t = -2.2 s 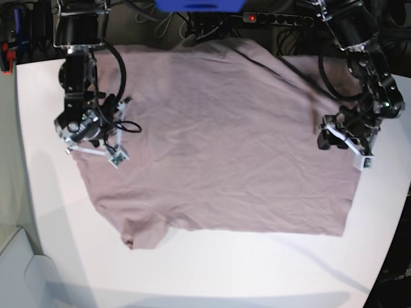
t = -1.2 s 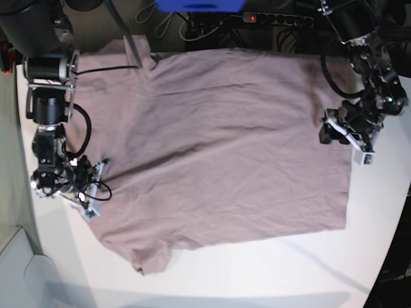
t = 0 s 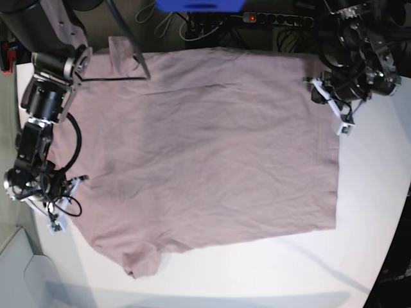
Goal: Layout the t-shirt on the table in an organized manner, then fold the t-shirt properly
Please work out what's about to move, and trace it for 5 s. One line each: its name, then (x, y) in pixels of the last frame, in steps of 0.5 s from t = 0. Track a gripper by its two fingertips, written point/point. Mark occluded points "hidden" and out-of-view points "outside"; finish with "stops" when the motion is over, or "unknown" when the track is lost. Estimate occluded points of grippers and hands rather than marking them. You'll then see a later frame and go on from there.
pink t-shirt: (192, 151) (193, 152) (202, 155) (205, 155) (207, 155) (207, 155) (206, 155) (201, 156) stops
robot's left gripper: (314, 99)/(313, 99) (304, 110)/(304, 110) (338, 119)/(338, 119) (341, 125)/(341, 125) (347, 132)/(346, 132) (343, 146)/(342, 146) (345, 162)/(345, 162) (345, 149)/(345, 149) (370, 133)/(367, 133) (391, 104)/(364, 100) (375, 78)/(350, 74)
robot's right gripper: (70, 195)/(69, 195) (69, 195)/(68, 195) (70, 191)/(70, 191) (124, 205)/(124, 205) (142, 197)/(142, 197) (128, 201)/(128, 201) (106, 197)/(105, 197) (84, 209)/(84, 209) (61, 213)/(60, 213) (66, 175)/(61, 175) (71, 131)/(53, 132)

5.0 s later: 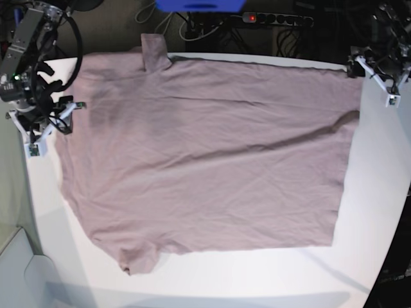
robot's left gripper: (375, 78)/(350, 74) (367, 77)/(351, 76) (358, 77)/(357, 76) (358, 76)/(357, 76) (358, 77)/(357, 76) (358, 77)/(357, 77) (358, 77)/(357, 77) (358, 77)/(357, 77) (358, 81)/(357, 81) (365, 110)/(364, 110) (366, 114)/(365, 113)
robot's right gripper: (71, 131)/(53, 132) (68, 121)/(50, 124) (71, 111)/(53, 114) (80, 74)/(60, 77) (87, 67)/(68, 70) (92, 59)/(73, 61) (89, 58)/(80, 59) (90, 59)/(89, 59) (78, 85)/(77, 85) (68, 103)/(67, 103) (66, 95)/(65, 96)

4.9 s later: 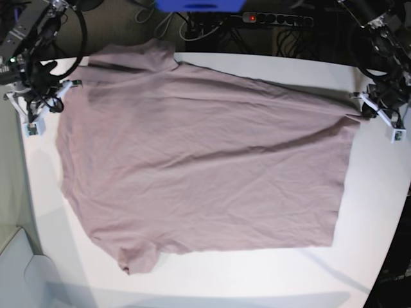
robot's right gripper: (60, 107)/(60, 107) (74, 71)/(67, 71) (82, 59)/(67, 58) (106, 55)/(91, 56) (112, 53)/(98, 53) (108, 54)/(99, 55) (105, 81)/(104, 81) (103, 85)/(102, 85) (101, 73)/(100, 74) (105, 58)/(104, 58) (105, 86)/(105, 86)

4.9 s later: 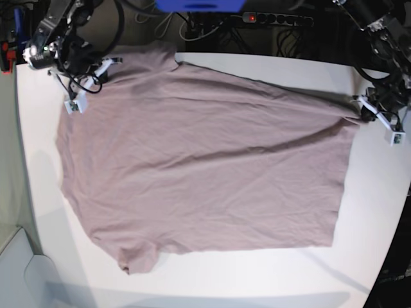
pink t-shirt: (195, 161) (194, 166) (192, 167) (191, 167) (191, 167) (191, 167) (191, 167) (191, 165) (190, 168) (189, 175) (193, 180)
robot's left gripper: (365, 117)/(364, 117) (362, 114)/(361, 114) (357, 112)/(356, 112) (357, 113)/(356, 113) (357, 112)/(356, 112) (357, 110)/(356, 110) (357, 110)/(356, 110) (357, 114)/(356, 114) (360, 127)/(358, 126) (359, 125)/(358, 125) (369, 118)/(368, 118)
robot's right gripper: (105, 80)/(105, 80) (101, 114)/(100, 114) (80, 106)/(79, 106) (94, 81)/(79, 84) (101, 74)/(87, 76) (95, 73)/(81, 75) (111, 81)/(110, 81) (94, 90)/(92, 90) (62, 100)/(61, 100) (58, 120)/(57, 120) (73, 130)/(72, 130)

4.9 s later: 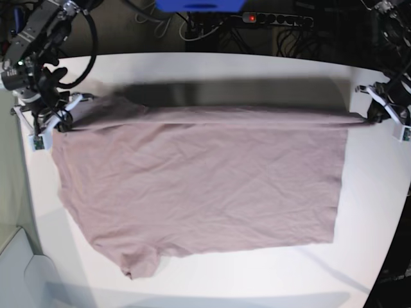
robot's left gripper: (371, 119)/(369, 119) (365, 132)/(364, 132) (361, 141)/(360, 140) (358, 147)/(357, 146) (359, 141)/(358, 141) (368, 142)/(343, 137) (368, 121)/(341, 113) (356, 121)/(330, 115) (343, 120)/(342, 120) stops
robot's right gripper: (69, 128)/(68, 129) (74, 145)/(73, 145) (79, 150)/(78, 150) (89, 164)/(88, 165) (90, 166)/(89, 166) (94, 165)/(82, 167) (83, 158)/(68, 159) (81, 153)/(67, 154) (68, 135)/(54, 135) (70, 118)/(56, 119) (83, 120)/(69, 122)

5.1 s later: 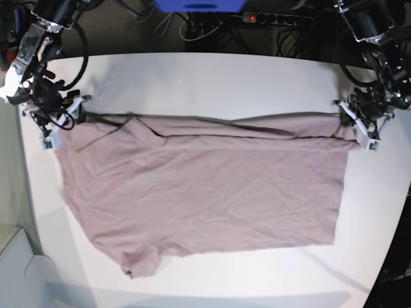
pink t-shirt: (195, 183) (200, 182) (205, 180) (206, 180) (207, 180) (207, 180) (207, 179) (207, 178) (209, 178) (213, 185) (216, 177)
robot's left gripper: (344, 122)/(343, 122) (348, 122)/(347, 122) (358, 123)/(357, 123) (358, 124)/(357, 124) (358, 125)/(357, 125) (358, 125)/(357, 125) (360, 132)/(358, 132) (363, 125)/(361, 125) (365, 128)/(364, 128) (370, 148)/(369, 148) (378, 126)/(377, 126)
robot's right gripper: (85, 120)/(71, 123) (86, 121)/(85, 122) (77, 130)/(77, 130) (91, 128)/(73, 133) (108, 109)/(88, 114) (101, 117)/(100, 117) (85, 130)/(84, 130) (87, 113)/(86, 113) (86, 129)/(85, 129) (88, 154)/(87, 154) (94, 113)/(93, 113)

